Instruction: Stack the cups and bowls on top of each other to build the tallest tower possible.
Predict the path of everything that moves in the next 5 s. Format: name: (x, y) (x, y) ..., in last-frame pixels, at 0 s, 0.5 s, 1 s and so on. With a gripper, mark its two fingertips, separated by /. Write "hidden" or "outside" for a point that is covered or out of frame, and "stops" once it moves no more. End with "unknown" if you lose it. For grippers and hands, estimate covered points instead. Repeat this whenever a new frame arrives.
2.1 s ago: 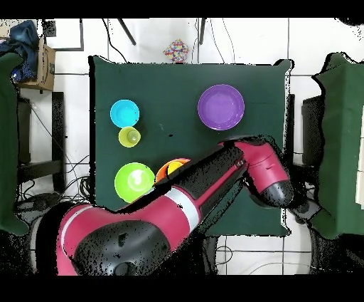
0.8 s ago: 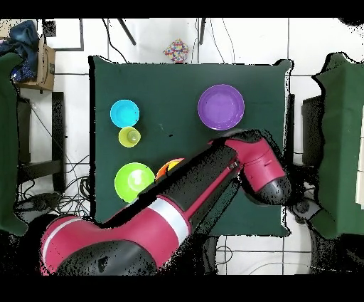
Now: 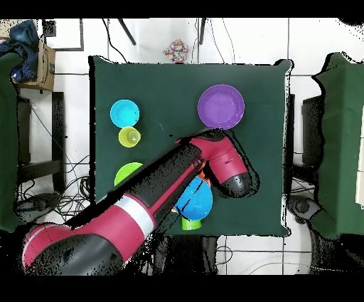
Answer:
gripper: (217, 152)/(226, 146) (206, 148)/(214, 142) (206, 143)/(215, 138) (210, 140)/(218, 134) (215, 137)/(224, 132) (211, 138)/(220, 131) (212, 134)/(221, 127) (213, 137)/(221, 129) (212, 138)/(221, 130) (211, 136)/(220, 129) (217, 130)/(226, 123)

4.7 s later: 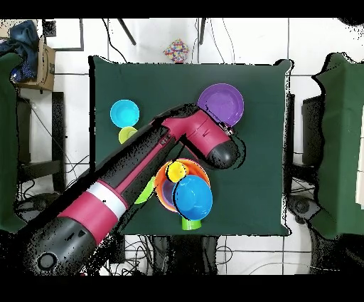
gripper: (213, 135)/(221, 127) (220, 126)/(228, 119) (219, 124)/(228, 118) (218, 126)/(227, 120) (215, 127)/(224, 121) (210, 131)/(219, 125) (209, 132)/(218, 126) (209, 133)/(218, 127) (209, 133)/(217, 126) (210, 131)/(214, 128) (211, 127)/(211, 127)

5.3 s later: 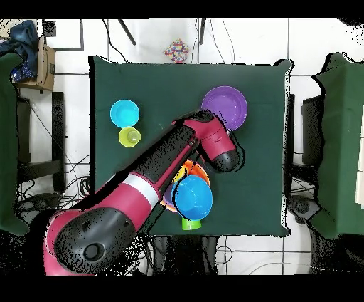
purple bowl: (225, 109) (225, 110) (224, 112) (223, 114) (229, 120) (233, 132) (231, 146) (226, 163) (222, 179) (219, 194) (212, 198)
gripper: (211, 127)/(211, 127) (210, 126)/(210, 126) (207, 126)/(207, 126) (208, 128)/(208, 128) (213, 136)/(213, 136) (218, 151)/(218, 151) (213, 167)/(213, 167) (208, 184)/(208, 184) (204, 200)/(204, 200) (200, 214)/(200, 214) (194, 218)/(194, 218)

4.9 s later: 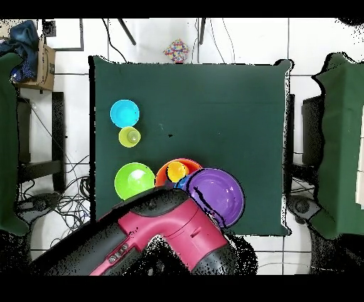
purple bowl: (214, 198) (204, 199) (197, 196) (197, 194) (197, 190) (197, 187) (195, 187) stops
gripper: (196, 217)/(196, 217) (186, 219)/(186, 219) (178, 216)/(178, 216) (177, 213)/(177, 213) (177, 206)/(177, 206) (178, 202)/(178, 202) (176, 201)/(176, 201) (173, 201)/(173, 201) (172, 203)/(172, 203) (174, 203)/(174, 203) (175, 205)/(175, 205)

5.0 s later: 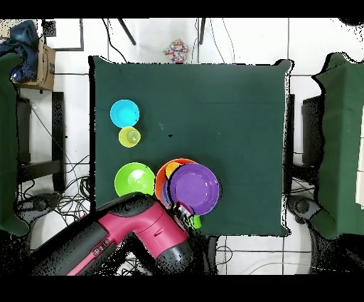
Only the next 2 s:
gripper: (175, 205)/(175, 205) (171, 209)/(179, 201) (171, 210)/(179, 202) (171, 212)/(179, 204) (167, 204)/(176, 197)

